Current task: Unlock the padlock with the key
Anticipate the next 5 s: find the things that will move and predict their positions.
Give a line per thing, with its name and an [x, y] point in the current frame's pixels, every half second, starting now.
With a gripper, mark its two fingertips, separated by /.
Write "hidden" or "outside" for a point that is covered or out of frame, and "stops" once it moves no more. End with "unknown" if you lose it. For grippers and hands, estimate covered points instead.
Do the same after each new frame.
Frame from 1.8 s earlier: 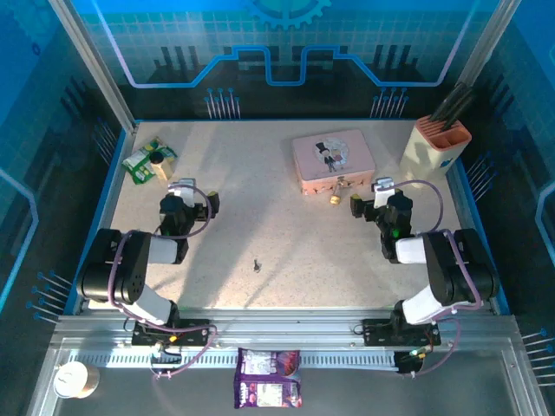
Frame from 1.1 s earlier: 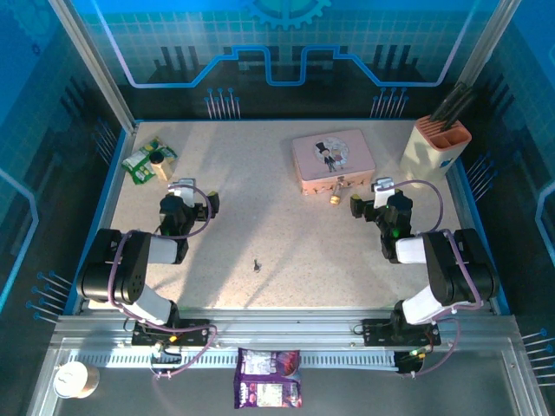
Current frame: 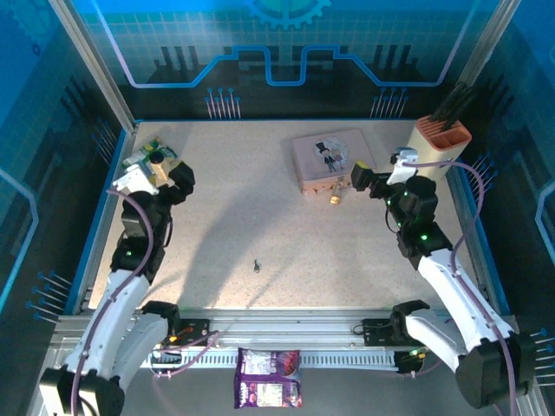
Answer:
robot's left gripper: [154, 177]/[181, 163] [192, 221]/[219, 212] [200, 242]/[229, 237] [187, 242]/[216, 236] [186, 243]/[215, 238] [186, 244]/[214, 238] [185, 243]/[214, 238] [185, 243]/[214, 238] [196, 251]/[221, 241] [244, 235]/[261, 228] [261, 234]/[272, 230]
robot's right gripper: [360, 162]/[392, 162] [327, 216]/[354, 215] [274, 265]/[293, 259] [253, 268]/[264, 266] [253, 269]/[261, 267] [254, 269]/[260, 267] [255, 269]/[260, 267] [261, 267]/[262, 267] [278, 244]/[279, 243] [291, 235]/[291, 235] [275, 238]/[275, 238]

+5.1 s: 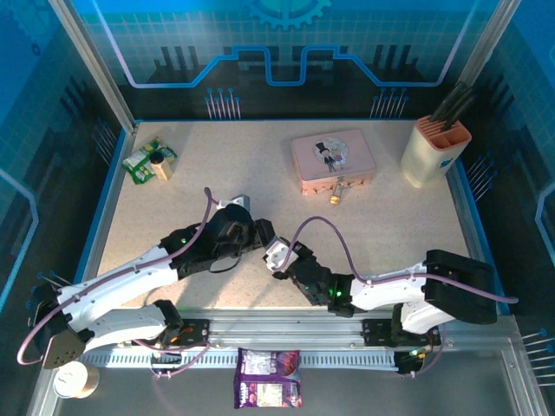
robot's left gripper: [261, 233]/[271, 229] [259, 233]/[265, 231] [259, 232]/[262, 231] [254, 234]/[259, 232] [255, 234]/[259, 233] [256, 232]/[259, 231] [255, 233]/[258, 231] [255, 233]/[262, 231] [256, 232]/[257, 232] [247, 225]/[247, 225] [278, 218]/[278, 218]
robot's right gripper: [273, 239]/[274, 238] [271, 239]/[271, 239] [264, 238]/[265, 237] [261, 238]/[261, 237] [262, 237]/[262, 237] [261, 238]/[261, 238] [260, 237]/[261, 236] [261, 235]/[262, 234] [261, 237]/[262, 237] [284, 215]/[298, 207] [306, 217]/[314, 216]

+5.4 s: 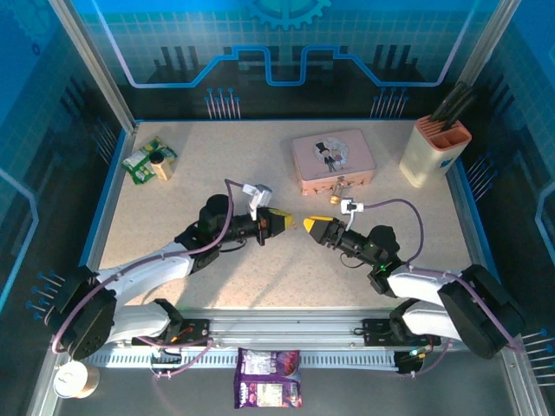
small silver key: [293, 224] [296, 222] [298, 221] [304, 219] [325, 211] [345, 208] [359, 223] [371, 234] [369, 234] stops
pink tin box: [334, 161] [334, 161] [334, 161] [334, 161] [334, 161] [334, 161] [334, 161] [333, 161] [329, 160] [324, 159] [316, 159]
robot's left gripper: [291, 217]/[291, 217] [296, 215]/[296, 215] [299, 215]/[299, 215] [299, 214]/[299, 214] [293, 207]/[299, 212] [290, 196]/[308, 198] [324, 197]/[343, 201] [329, 191]/[346, 195] [325, 192]/[341, 195] [325, 192]/[334, 193] [304, 190]/[311, 191]
robot's right gripper: [306, 220]/[310, 219] [303, 222]/[305, 219] [302, 224]/[303, 221] [301, 223]/[302, 222] [313, 216]/[313, 216] [352, 213]/[352, 213] [377, 229]/[378, 229] [375, 236]/[375, 236] [374, 236]/[374, 236] [373, 237]/[373, 236] [369, 235]/[369, 235]

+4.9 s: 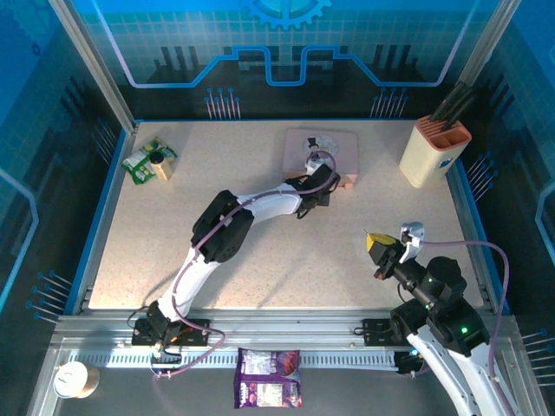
small silver key: [367, 233] [362, 233] [351, 232] [339, 234] [333, 234] [329, 235] [326, 238] [325, 238] [325, 239] stops
pink tin box: [321, 159] [298, 159] [273, 173] [263, 186] [268, 190] stops
robot's left gripper: [310, 191]/[317, 192] [281, 192]/[287, 192] [255, 208]/[261, 207] [260, 229]/[265, 229] [267, 236]/[281, 238] [256, 237]/[272, 237] [264, 225]/[277, 225] [268, 223]/[277, 222] [273, 228]/[281, 227] [275, 230]/[281, 230] [276, 232]/[279, 232]
robot's right gripper: [370, 235]/[370, 235] [365, 234]/[365, 234] [354, 232]/[355, 232] [341, 237]/[342, 237] [338, 235]/[338, 235] [334, 237]/[334, 237] [331, 240]/[331, 240] [331, 240]/[331, 239] [331, 240]/[332, 240] [333, 239]/[334, 239] [327, 244]/[327, 243]

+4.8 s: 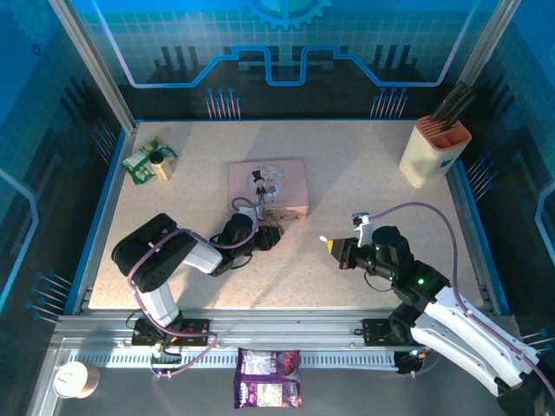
small silver key: [324, 239] [317, 243] [311, 247] [306, 244] [302, 240] [300, 239] [299, 241] [299, 239] stops
brass padlock: [277, 226] [276, 227] [275, 228] [277, 229] [281, 227] [284, 226] [287, 225] stops
robot's left gripper: [276, 232]/[280, 232] [275, 232]/[277, 232] [274, 232]/[275, 232] [276, 233]/[276, 232] [281, 231]/[281, 231] [285, 230]/[285, 230] [287, 229]/[287, 229] stops
robot's right gripper: [330, 242]/[331, 242] [322, 245]/[322, 245] [316, 250]/[316, 250] [309, 245]/[310, 245] [305, 241]/[305, 241] [303, 241]/[303, 241] [303, 244]/[304, 245] [302, 243]/[302, 243] [303, 240]/[303, 240] stops

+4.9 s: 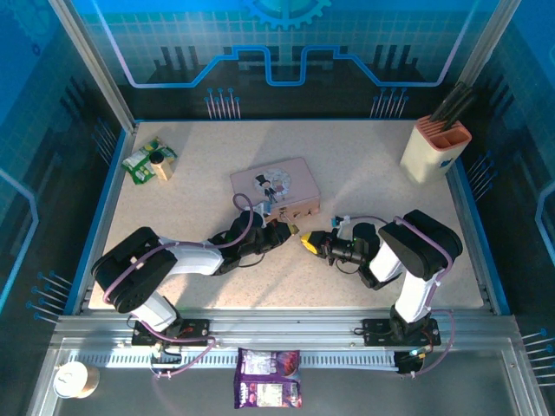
robot's right gripper: [303, 239]/[303, 239] [305, 235]/[305, 236] [305, 234]/[305, 235] [304, 229]/[304, 230] [304, 228]/[304, 228] [301, 229]/[301, 229] [297, 235]/[297, 236] [294, 237]/[294, 238] [294, 236]/[295, 237] [307, 236]/[309, 240] [311, 231]/[319, 225]

